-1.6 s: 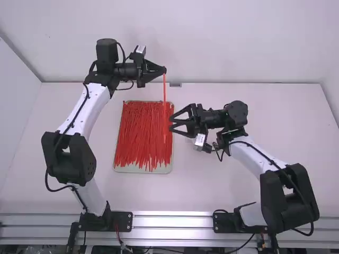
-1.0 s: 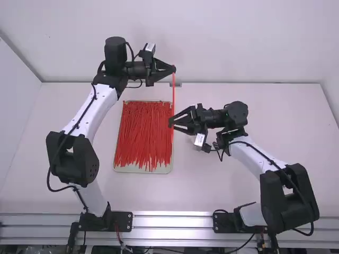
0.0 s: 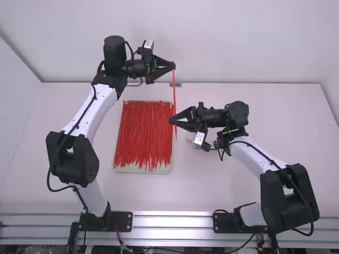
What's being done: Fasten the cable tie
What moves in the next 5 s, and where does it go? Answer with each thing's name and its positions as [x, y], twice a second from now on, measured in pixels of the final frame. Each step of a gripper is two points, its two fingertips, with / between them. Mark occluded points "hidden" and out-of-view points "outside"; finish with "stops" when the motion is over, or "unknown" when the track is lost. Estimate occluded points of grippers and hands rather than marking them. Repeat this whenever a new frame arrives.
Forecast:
red cable tie: [175, 102] [175, 100] [175, 99] [174, 99] [174, 94] [173, 91] [173, 87] [172, 83] [169, 83] [168, 86] [167, 86]
robot's left gripper: [175, 65]/[175, 65] [175, 65]/[175, 65] [174, 65]/[174, 65] [174, 66]/[174, 66] [174, 69]/[174, 69] [174, 70]/[174, 70] [175, 67]/[175, 67] [174, 68]/[174, 68] [168, 67]/[168, 67] [170, 71]/[170, 71] [170, 69]/[170, 69]
robot's right gripper: [170, 120]/[170, 120] [170, 120]/[170, 120] [171, 119]/[171, 119] [171, 120]/[171, 120] [171, 115]/[171, 115] [169, 117]/[169, 117] [171, 97]/[171, 97] [168, 91]/[168, 91] [165, 91]/[165, 91] [163, 96]/[163, 96] [160, 98]/[160, 98]

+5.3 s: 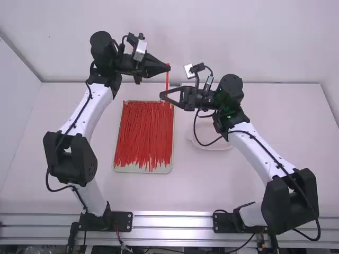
red cable tie: [167, 85] [167, 84] [169, 84] [170, 83] [171, 83] [172, 82] [172, 82] [173, 81] [173, 80] [174, 79] [176, 78]
robot's left gripper: [170, 68]/[170, 68] [172, 68]/[172, 68] [173, 69]/[173, 69] [173, 68]/[173, 68] [175, 69]/[175, 69] [176, 69]/[176, 69] [176, 69]/[176, 69] [176, 70]/[176, 70] [178, 70]/[178, 70] [179, 70]/[179, 70] [180, 70]/[180, 70]
robot's right gripper: [161, 95]/[161, 95] [160, 92]/[160, 92] [162, 89]/[162, 89] [162, 89]/[162, 89] [162, 88]/[162, 88] [166, 86]/[166, 86] [165, 86]/[165, 86] [166, 83]/[166, 83] [168, 80]/[168, 80] [170, 78]/[170, 78] [171, 76]/[171, 76]

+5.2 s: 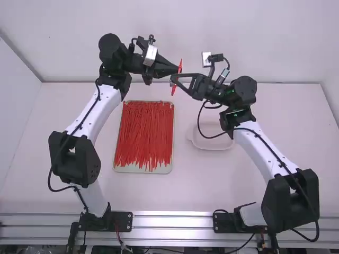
red cable tie: [177, 78] [179, 78] [181, 78] [178, 79] [174, 84] [173, 91] [174, 94] [174, 93] [176, 93] [179, 94] [182, 95]
robot's left gripper: [181, 70]/[181, 70] [183, 70]/[183, 70] [186, 70]/[186, 70] [184, 71]/[184, 71] [178, 75]/[178, 75] [179, 87]/[179, 87] [179, 86]/[179, 86] [179, 86]/[179, 86] [182, 85]/[182, 85] [184, 86]/[184, 86] [184, 93]/[184, 93]
robot's right gripper: [172, 76]/[172, 76] [175, 75]/[175, 75] [179, 73]/[179, 73] [178, 76]/[178, 75] [180, 74]/[180, 72] [181, 72]/[180, 71] [176, 75]/[176, 74] [178, 75]/[178, 75] [179, 73]/[179, 73] [180, 72]/[180, 72] [181, 70]/[181, 70]

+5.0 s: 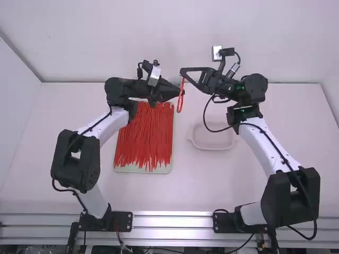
red cable tie: [182, 95] [182, 93] [182, 92] [171, 81] [171, 74] [174, 71] [176, 70] [182, 72] [191, 75] [197, 81] [200, 92]
robot's left gripper: [184, 93]/[184, 93] [183, 106]/[183, 106] [183, 110]/[183, 110] [170, 101]/[170, 101] [170, 91]/[170, 91] [174, 93]/[174, 93] [175, 91]/[175, 91] [177, 90]/[177, 94] [169, 79]/[168, 92] [169, 96]/[170, 101] [166, 106]/[170, 112]
robot's right gripper: [181, 70]/[181, 70] [182, 63]/[182, 63] [182, 61]/[182, 61] [177, 74]/[180, 77] [172, 86]/[175, 84] [172, 82]/[173, 81] [172, 81]/[173, 81] [171, 82]/[171, 82] [182, 84]/[182, 84] [193, 95]/[193, 95] [195, 102]/[195, 102]

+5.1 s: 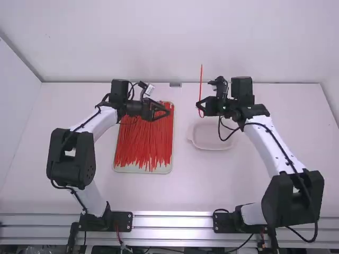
red cable tie: [201, 95] [210, 110] [215, 119] [215, 121] [211, 129] stops
robot's left gripper: [165, 107]/[170, 113] [163, 108]/[170, 114] [163, 108]/[170, 114] [163, 108]/[170, 114] [163, 107]/[170, 113] [163, 107]/[170, 113] [162, 106]/[170, 112] [146, 103]/[160, 110] [126, 101]/[146, 109] [123, 103]/[144, 110] [123, 103]/[144, 110]
robot's right gripper: [197, 103]/[197, 103] [210, 119]/[210, 119] [210, 127]/[210, 127] [211, 128]/[211, 128] [209, 127]/[215, 129] [205, 124]/[218, 128] [203, 121]/[220, 125] [200, 115]/[221, 117] [206, 116]/[230, 116] stops

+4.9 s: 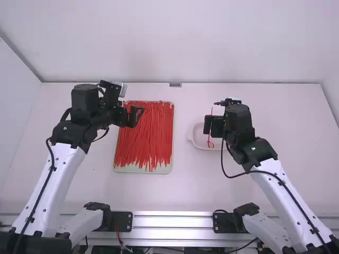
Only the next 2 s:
robot's left gripper: [123, 103]/[144, 110] [112, 103]/[132, 107] [99, 106]/[114, 108] [101, 126]/[106, 127] [107, 140]/[107, 140]
robot's right gripper: [206, 117]/[230, 118] [215, 113]/[237, 113] [243, 117]/[258, 118] [242, 139]/[247, 139] [242, 147]/[242, 147]

